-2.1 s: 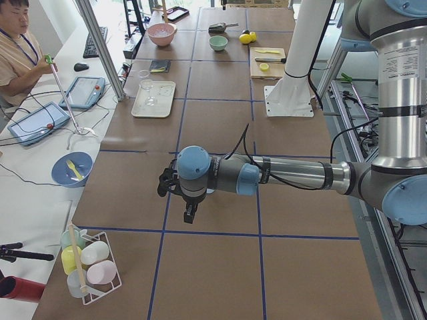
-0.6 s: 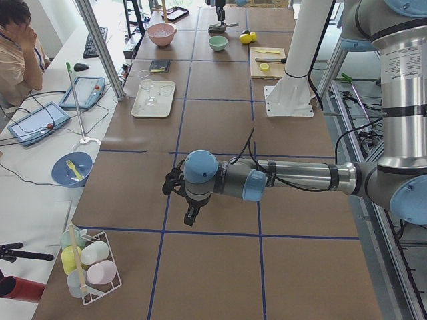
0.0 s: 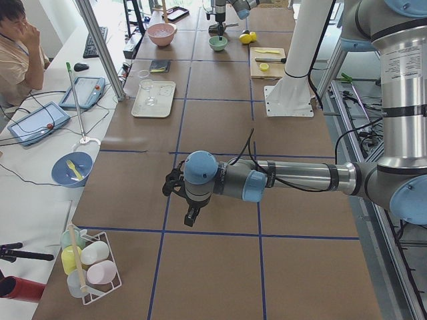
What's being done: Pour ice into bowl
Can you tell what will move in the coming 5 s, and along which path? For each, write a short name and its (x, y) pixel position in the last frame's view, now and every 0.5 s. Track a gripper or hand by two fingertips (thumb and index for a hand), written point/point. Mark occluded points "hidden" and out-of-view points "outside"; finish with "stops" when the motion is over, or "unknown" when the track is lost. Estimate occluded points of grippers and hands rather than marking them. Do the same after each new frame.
green bowl: (218, 43) (217, 49) (216, 54) (216, 64) (219, 88) (222, 107) stops
hand on the left: (21, 32)/(21, 23) (22, 33)/(22, 26) (24, 34)/(23, 28) stops
robot's left gripper: (192, 220)/(202, 198) (192, 221)/(202, 199) (193, 221)/(203, 199) (192, 221)/(202, 199) (193, 221)/(203, 199) (193, 221)/(203, 199) (193, 220)/(203, 198) (191, 210)/(202, 191) (185, 199)/(194, 179) (192, 184)/(200, 166) (204, 179)/(209, 161)
robot's right gripper: (220, 41)/(219, 36) (219, 43)/(218, 40) (216, 43)/(216, 43) (218, 67)/(219, 66) (224, 98)/(224, 97) (225, 105)/(225, 105) (220, 101)/(222, 99) (209, 67)/(215, 66) (206, 56)/(212, 54) (206, 49)/(211, 47) (207, 49)/(211, 47)

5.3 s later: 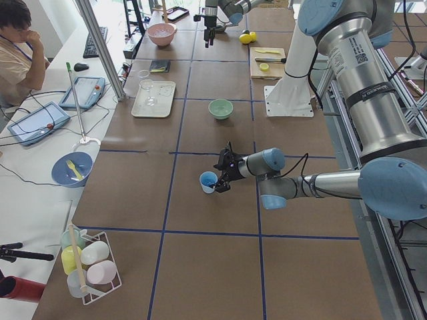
light blue cup: (209, 183) (209, 183) (209, 183) (209, 183) (208, 183) (206, 183) (204, 182) (201, 172) (201, 155) (207, 127) (212, 105)
robot's left gripper: (210, 186)/(214, 168) (217, 189)/(219, 171) (220, 189)/(221, 172) (217, 190)/(218, 173) (213, 196)/(214, 179) (207, 192)/(207, 176) (201, 195)/(202, 179) (197, 189)/(198, 178) (193, 160)/(196, 151) (197, 124)/(202, 121) (203, 104)/(208, 106)

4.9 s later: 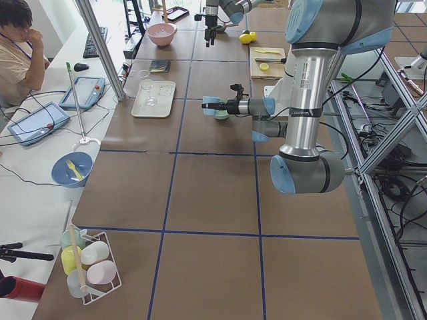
light blue cup: (211, 105) (215, 105) (218, 104) (221, 104) (222, 102) (221, 108) (216, 120) (212, 133) (209, 148) (207, 164) (206, 175)
hand on the left: (29, 34)/(27, 29) (29, 34)/(27, 29) (29, 34)/(27, 29) (29, 34)/(27, 29) (28, 34)/(26, 29) (27, 34)/(25, 30) (24, 35)/(22, 30) (21, 36)/(19, 31) (20, 34)/(19, 27) (20, 32)/(19, 23) (18, 32)/(18, 23)
robot's left gripper: (202, 106)/(208, 107) (208, 100)/(212, 107) (211, 99)/(214, 111) (216, 99)/(218, 111) (217, 98)/(219, 110) (214, 97)/(216, 109) (204, 112)/(209, 120) (204, 137)/(209, 137) (206, 157)/(206, 148) (204, 176)/(202, 164) (203, 192)/(201, 179)

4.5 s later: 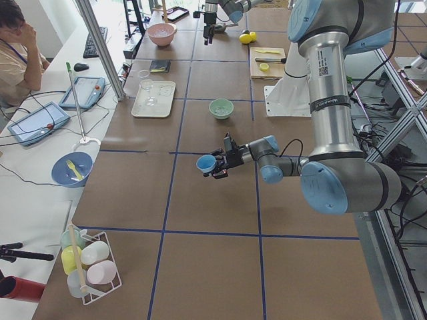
light blue cup: (207, 164) (206, 174) (205, 182) stops
robot's left gripper: (204, 175)/(202, 163) (203, 191)/(201, 179) (202, 193)/(200, 181) (201, 194)/(199, 182) (202, 193)/(200, 179) (205, 194)/(203, 179) (214, 191)/(213, 176) (217, 187)/(216, 172) (216, 177)/(216, 162) (208, 172)/(210, 156) (195, 170)/(200, 156)

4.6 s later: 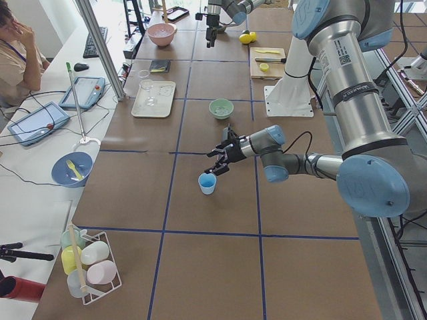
green bowl: (221, 109) (221, 109) (221, 109) (221, 109) (221, 109) (221, 105) (219, 91) (218, 76) (217, 62) (216, 48) (217, 46)
hand on the left: (15, 31)/(13, 23) (15, 31)/(13, 23) (15, 31)/(13, 23) (16, 31)/(15, 24) (23, 32)/(25, 26) (30, 35)/(34, 31) (38, 46)/(42, 44) (45, 56)/(51, 56) stops
robot's left gripper: (206, 172)/(208, 156) (193, 171)/(198, 157) (179, 189)/(189, 174) (175, 204)/(187, 187) stops
robot's right gripper: (208, 49)/(212, 48) (209, 55)/(213, 54) (215, 71)/(219, 68) (220, 94)/(224, 88) (222, 104)/(225, 95) (225, 107)/(227, 101) (224, 101)/(224, 100) (221, 74)/(221, 74) (219, 55)/(219, 55) (217, 43)/(217, 42) (217, 43)/(217, 43)

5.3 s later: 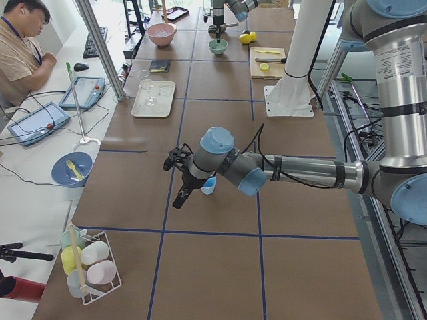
robot's left gripper: (176, 206)/(187, 188) (176, 206)/(187, 189) (178, 212)/(189, 194) (183, 222)/(194, 201) (188, 227)/(195, 203) (198, 234)/(203, 209) (193, 226)/(200, 203) (187, 228)/(196, 205) (187, 232)/(196, 209) (191, 235)/(199, 212) (193, 234)/(200, 210)
robot's right gripper: (218, 44)/(218, 43) (217, 41)/(218, 39) (208, 22)/(211, 19) (205, 11)/(205, 6) (205, 10)/(205, 5) (204, 13)/(203, 8) (205, 17)/(204, 12) (207, 18)/(206, 13) (207, 14)/(206, 9) (207, 12)/(206, 8) (211, 12)/(210, 8)

